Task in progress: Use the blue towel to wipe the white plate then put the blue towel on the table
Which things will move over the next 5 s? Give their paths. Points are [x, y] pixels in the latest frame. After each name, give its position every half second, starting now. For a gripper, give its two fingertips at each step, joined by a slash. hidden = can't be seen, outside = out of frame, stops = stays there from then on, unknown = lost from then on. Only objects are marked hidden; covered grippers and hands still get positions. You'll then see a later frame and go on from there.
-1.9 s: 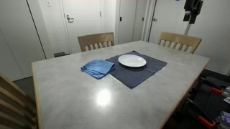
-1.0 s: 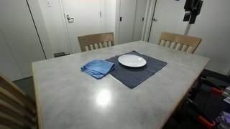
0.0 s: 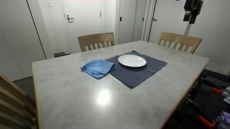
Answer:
gripper: [191, 23]/[187, 21] [191, 23]/[187, 21] [191, 23]/[187, 21] [191, 23]/[187, 21] [191, 23]/[186, 21] [189, 23]/[186, 21] [183, 22]/[182, 19] [172, 20]/[173, 17] [165, 22]/[167, 18] [155, 27]/[158, 25] [136, 28]/[137, 28]

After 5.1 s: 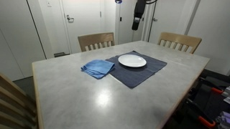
gripper: [134, 29]/[135, 29] [132, 29]/[132, 28] [116, 27]/[111, 27] [101, 31]/[91, 33] [101, 45]/[89, 49] [102, 59]/[90, 62] [102, 60]/[91, 64] [100, 62]/[91, 67] [103, 63]/[94, 68] [103, 65]/[93, 71] [102, 66]/[92, 71]

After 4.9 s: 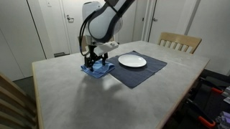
blue towel: [98, 68] [97, 68] [96, 63] [96, 57] [95, 49] [104, 42] [117, 47] [124, 53] [128, 61] [125, 63] [124, 65]
gripper: [103, 65]/[92, 71] [100, 67]/[93, 70] [97, 68]/[96, 69] [97, 64]/[96, 64] [95, 48]/[93, 49] [103, 39]/[101, 40] [116, 46]/[115, 46] [124, 50]/[122, 51] [127, 59]/[126, 59] [125, 61]/[123, 61] [124, 64]/[122, 65]

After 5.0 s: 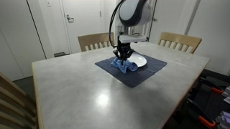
blue towel: [124, 65] [125, 63] [126, 61] [130, 60] [135, 59] [137, 62] [129, 60] [124, 58] [125, 57] [128, 59] [131, 61]
gripper: [124, 64]/[122, 65] [124, 62]/[123, 63] [126, 60]/[124, 60] [128, 58]/[126, 58] [135, 58]/[133, 58] [137, 61]/[136, 61] [129, 59]/[128, 59] [124, 56]/[122, 56] [126, 57]/[125, 57] [133, 57]/[132, 57] [136, 60]/[135, 60]

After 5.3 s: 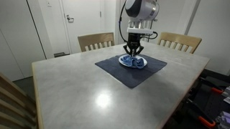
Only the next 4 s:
blue towel: [133, 62] [122, 55] [112, 51] [107, 58] [107, 63] [107, 68] [106, 71] [105, 70] [104, 70]
gripper: [133, 61]/[132, 61] [124, 53]/[122, 53] [107, 48]/[106, 48] [109, 55]/[108, 55] [108, 62]/[106, 62] [108, 66]/[106, 66] [109, 66]/[103, 67] [116, 48]/[104, 51] [119, 38]/[107, 40]

